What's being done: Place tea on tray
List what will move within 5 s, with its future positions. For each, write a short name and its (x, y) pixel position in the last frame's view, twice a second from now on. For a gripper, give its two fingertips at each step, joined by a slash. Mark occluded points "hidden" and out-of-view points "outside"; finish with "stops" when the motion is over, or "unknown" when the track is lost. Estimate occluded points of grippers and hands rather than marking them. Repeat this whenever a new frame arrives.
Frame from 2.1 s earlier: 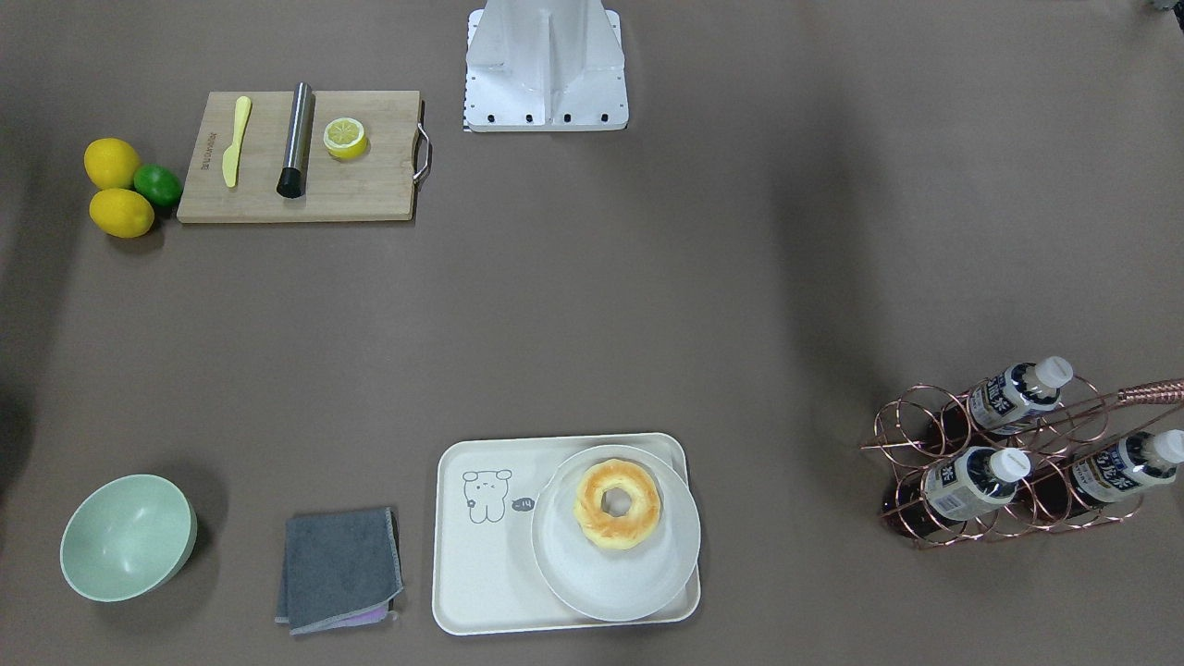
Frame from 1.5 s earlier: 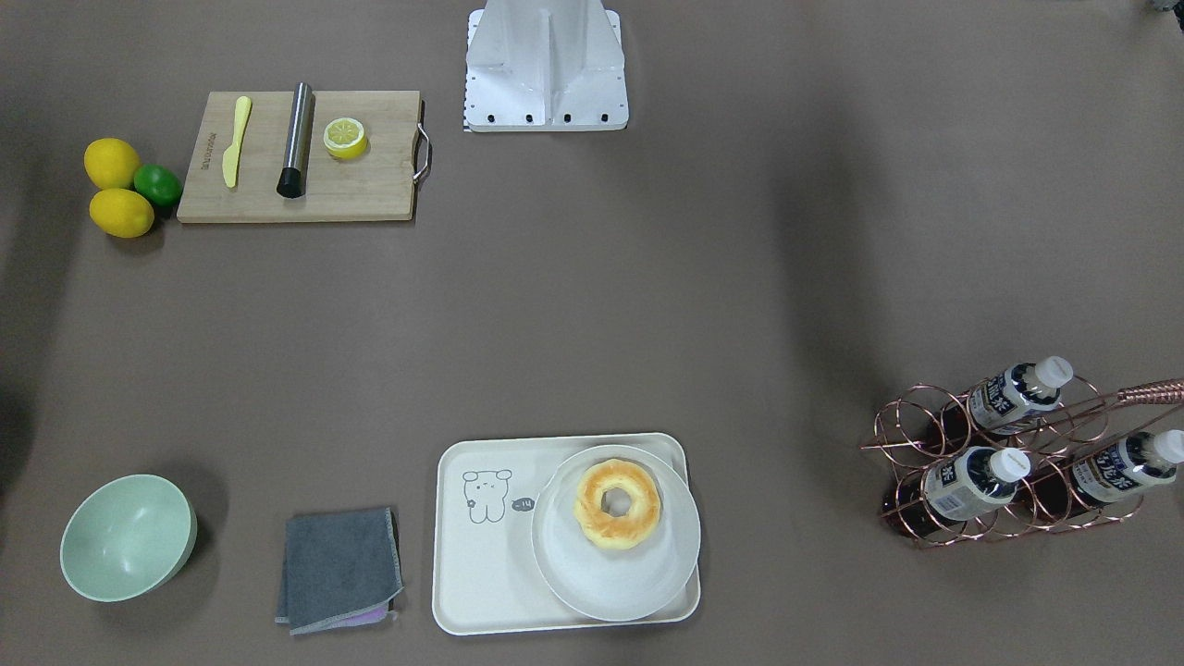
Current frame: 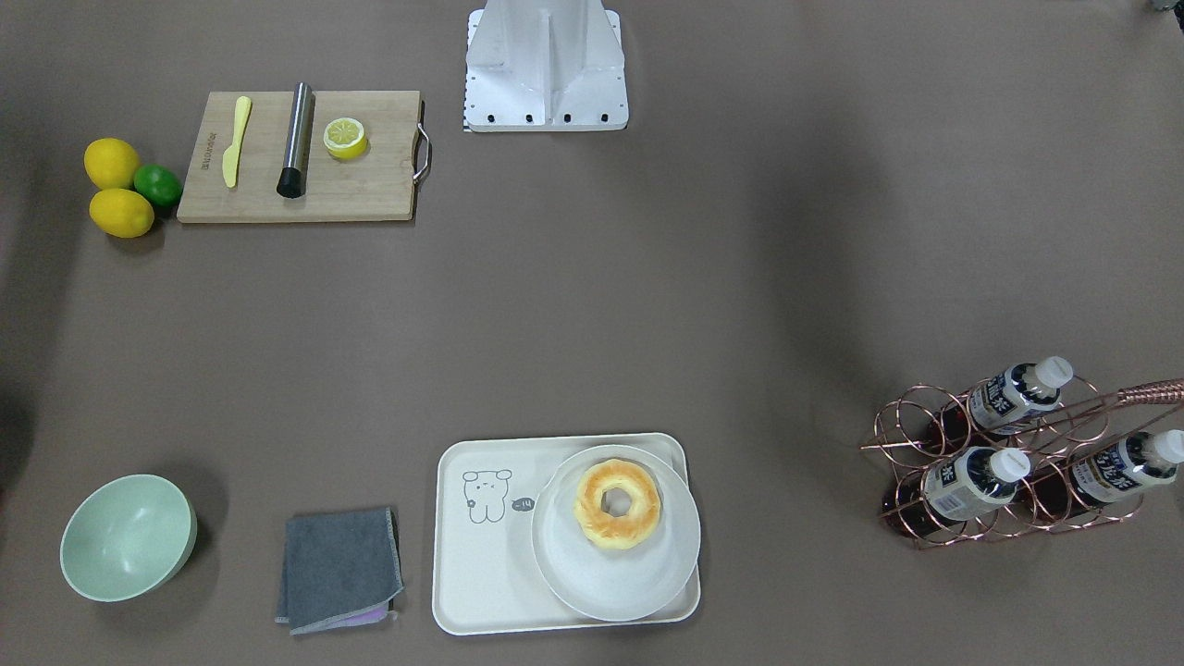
tea bottle with white cap: (1001, 401) (1001, 401) (1001, 401) (1001, 401) (1001, 401) (993, 379) (977, 330) (962, 282) (879, 253) (779, 238) (678, 234)
tea bottle with white cap: (956, 490) (956, 490) (956, 490) (956, 490) (956, 490) (960, 495) (968, 506) (975, 516) stops
tea bottle with white cap: (1103, 475) (1103, 475) (1103, 475) (1103, 475) (1103, 475) (1099, 469) (1091, 455) (1084, 441) stops
right gripper: outside (1075, 311)/(1160, 311) (1057, 331)/(1136, 331) (1031, 361)/(1099, 360) (1022, 378)/(1079, 376) (1020, 352)/(1069, 351) (1011, 289)/(1057, 290) (1001, 227)/(1044, 229) (913, 199)/(955, 201) (801, 189)/(841, 190) (683, 189)/(720, 189)

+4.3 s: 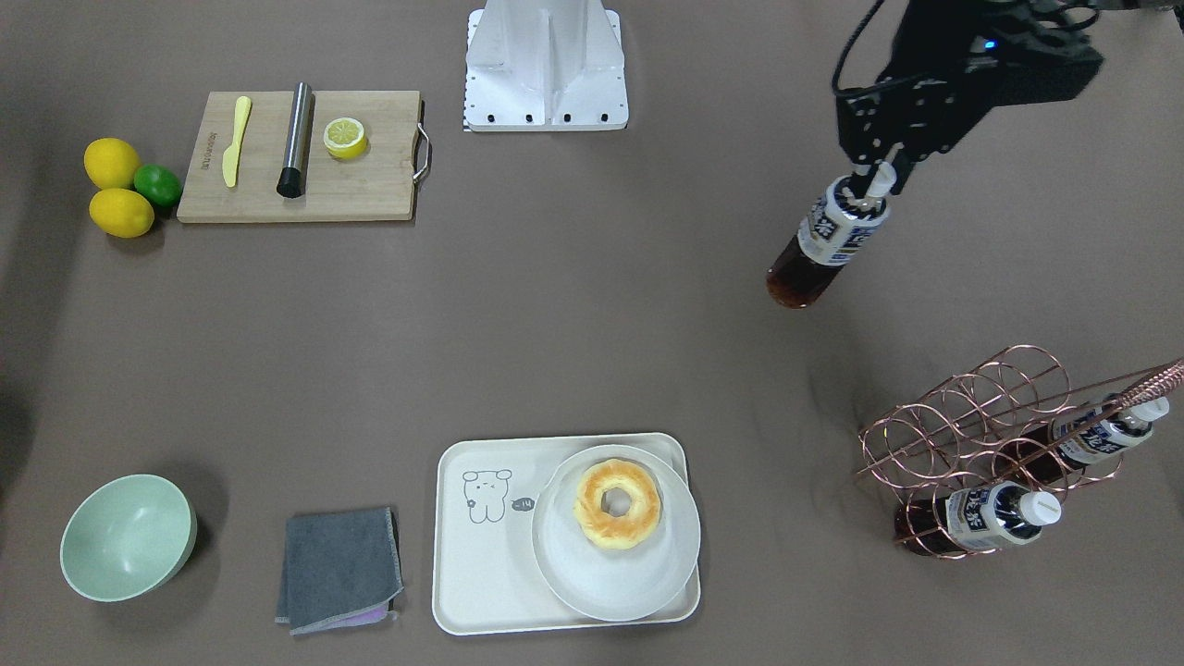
tea bottle with white cap: (827, 240) (725, 236) (624, 232) (592, 237) (574, 244) (561, 251) (561, 252) (561, 252) (561, 252) (561, 252) (555, 265)
right gripper: (857, 189)/(897, 191) (739, 189)/(777, 190) (621, 189)/(656, 189) (584, 195)/(619, 195) (559, 200)/(603, 199) (533, 200)/(610, 195) (584, 208)/(667, 206) (712, 245)/(799, 249) (819, 278)/(910, 288) (837, 289)/(928, 298) (848, 290)/(938, 299)
left gripper: outside outside outside outside outside outside (0, 218)/(24, 216) (217, 202)/(276, 202) (417, 191)/(505, 192) (476, 199)/(562, 198) (501, 218)/(574, 216)

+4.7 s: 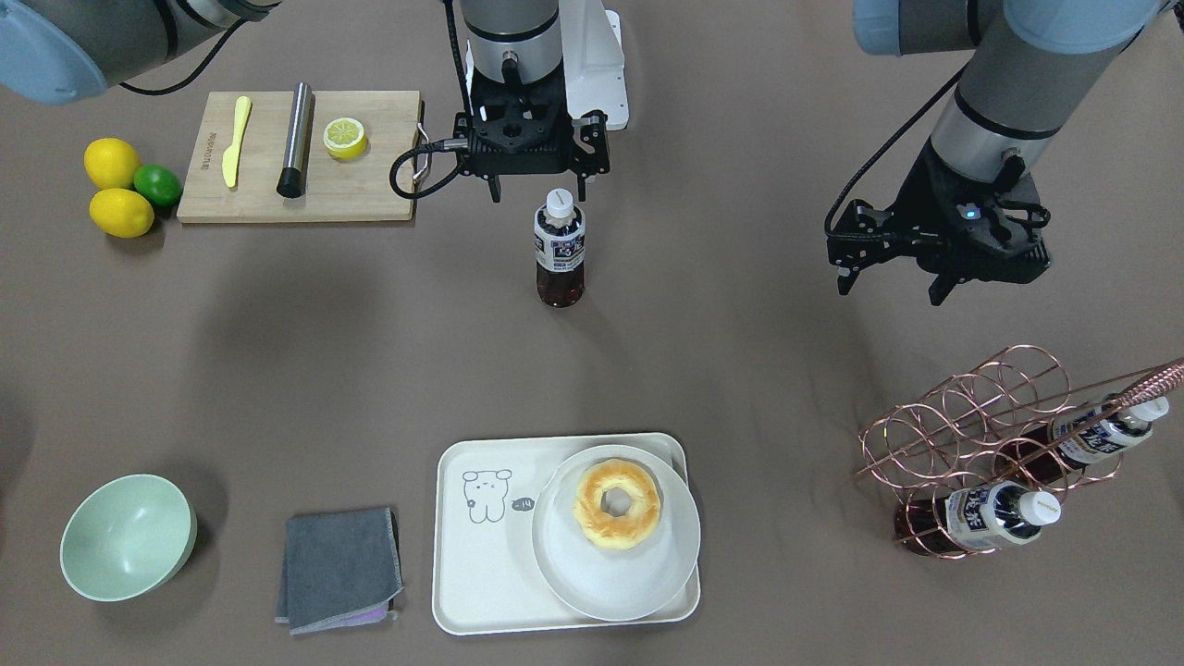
tea bottle with white cap: (561, 252) (553, 272) (545, 292) (516, 367) (465, 512) (466, 541) (468, 537) (469, 533) stops
right gripper: (844, 292)/(934, 302) (850, 288)/(941, 298) (856, 284)/(947, 295) (875, 263)/(965, 273) (909, 218)/(998, 228) (913, 206)/(1002, 218) (916, 207)/(1006, 219) (920, 208)/(1010, 220) (1036, 225)/(1098, 235) (1151, 240)/(1182, 250) outside
left gripper: (496, 202)/(581, 200) (503, 226)/(571, 224) (511, 250)/(562, 248) (487, 335)/(528, 332) (424, 497)/(471, 493) (420, 533)/(473, 530) (403, 526)/(472, 523) (385, 519)/(471, 516) outside outside outside

